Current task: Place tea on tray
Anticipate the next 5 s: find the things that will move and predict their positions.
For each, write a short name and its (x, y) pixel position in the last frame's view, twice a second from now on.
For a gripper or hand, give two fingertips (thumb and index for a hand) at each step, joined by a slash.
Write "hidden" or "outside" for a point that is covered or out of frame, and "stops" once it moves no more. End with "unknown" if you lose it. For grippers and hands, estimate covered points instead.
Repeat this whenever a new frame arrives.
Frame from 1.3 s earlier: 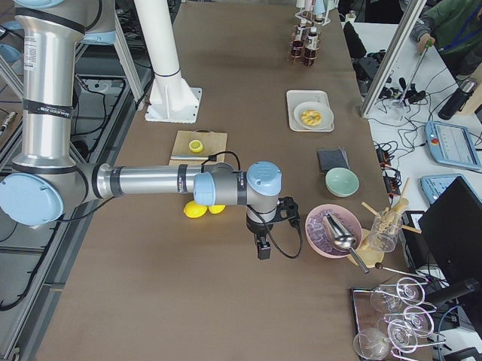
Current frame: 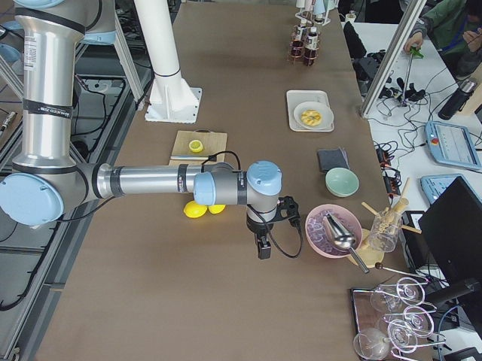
hand on the left: (419, 47)/(409, 52) (435, 37)/(430, 42) (452, 27)/(451, 31) (463, 20)/(466, 24) stops
hand on the right: (468, 33)/(464, 35) (468, 37)/(464, 40) (468, 40)/(463, 44) stops
robot's left gripper: outside/(258, 2) outside/(261, 1) outside outside outside outside outside (287, 0)/(284, 6) (288, 10)/(285, 16) (294, 16)/(291, 22) (298, 17)/(295, 24)
robot's right gripper: (255, 231)/(261, 255) (255, 231)/(261, 255) (255, 231)/(262, 256) (261, 224)/(269, 248) (272, 207)/(282, 230) (281, 186)/(295, 205) (281, 162)/(293, 178) (280, 134)/(291, 149) (280, 109)/(290, 123) (277, 97)/(288, 110) (277, 96)/(287, 110)

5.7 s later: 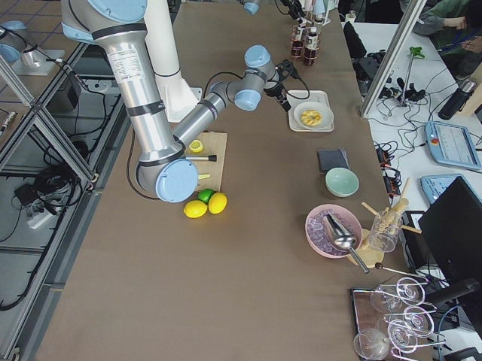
dark tea bottle with white cap: (298, 41) (299, 40) (299, 39) (299, 34) (298, 20) (296, 8) (290, 14) (285, 18) hidden hidden hidden
robot's left gripper: (303, 20)/(301, 26) (304, 22)/(302, 27) (304, 23)/(303, 26) (305, 19)/(304, 22) (306, 6)/(304, 8) outside outside (289, 3)/(288, 5) (277, 34)/(276, 36) (270, 57)/(268, 60) (272, 65)/(270, 68)

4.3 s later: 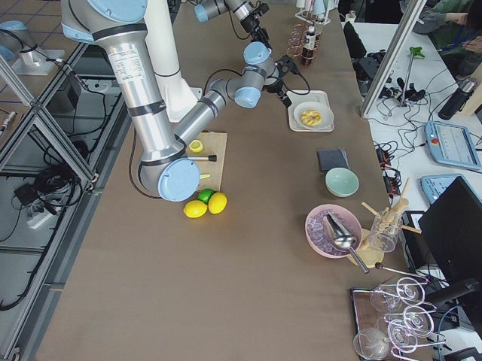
hand on the left: (466, 16)/(468, 21) (466, 17)/(467, 22) (465, 18)/(466, 23) (465, 19)/(465, 24) (464, 18)/(465, 24) (463, 18)/(464, 23) (459, 15)/(457, 22) (458, 11)/(455, 17) (460, 6)/(466, 4) outside outside
hand on the right: (468, 42)/(463, 46) (468, 42)/(463, 46) (468, 42)/(462, 46) (468, 42)/(462, 46) (468, 42)/(462, 46) (469, 41)/(463, 45) (475, 34)/(471, 38) (479, 29)/(477, 33) outside outside outside
robot's left gripper: (271, 51)/(269, 54) (272, 63)/(270, 66) (269, 68)/(267, 71) (266, 70)/(264, 73) (266, 70)/(263, 75) (266, 63)/(261, 72) (272, 51)/(267, 58) (282, 30)/(277, 36) (284, 19)/(278, 27) (283, 20)/(277, 27) (280, 20)/(274, 27)
robot's right gripper: (277, 92)/(288, 106) (277, 91)/(288, 105) (277, 91)/(288, 105) (277, 92)/(288, 105) (277, 92)/(288, 105) (277, 91)/(288, 104) (276, 83)/(287, 96) (270, 71)/(280, 84) (263, 67)/(272, 78) (255, 65)/(263, 77) (254, 67)/(261, 78)

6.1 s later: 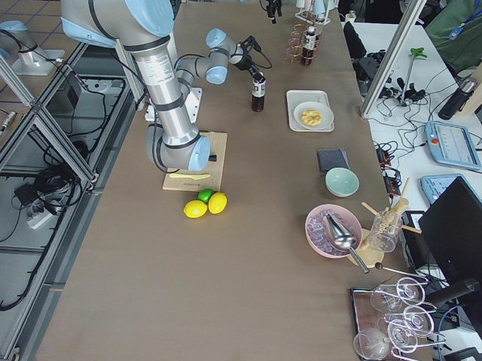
dark tea bottle with white cap: (258, 93) (259, 92) (260, 90) (276, 85) (295, 80) (312, 77) (310, 83) stops
robot's left gripper: (279, 19)/(274, 26) (279, 19)/(274, 26) (279, 19)/(274, 26) (279, 19)/(273, 25) (279, 16)/(274, 22) (279, 15)/(274, 21) (280, 15)/(275, 20) (280, 15)/(275, 20) (280, 15)/(275, 20) (279, 14)/(274, 19) outside/(274, 1)
robot's right gripper: (258, 71)/(264, 80) (258, 72)/(264, 80) (262, 70)/(265, 74) (279, 55)/(281, 59) (305, 49)/(307, 52) (316, 58)/(318, 61) (315, 64)/(317, 68) (313, 67)/(315, 70) (311, 64)/(315, 70) (311, 58)/(317, 70) (305, 88)/(308, 103)

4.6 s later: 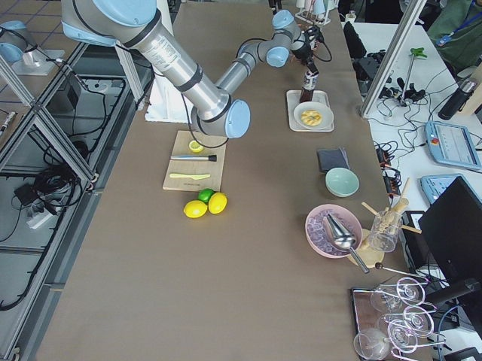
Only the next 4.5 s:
hand on the left: outside outside outside outside outside (414, 44)/(410, 52) (418, 44)/(413, 51) (424, 43)/(417, 49) (428, 42)/(420, 48) (429, 43)/(421, 49)
robot's left gripper: (279, 13)/(274, 18) outside outside outside outside stops
robot's right gripper: (310, 61)/(317, 73) (305, 94)/(306, 110) (288, 152)/(291, 173) (265, 215)/(267, 238) (250, 232)/(248, 256) stops

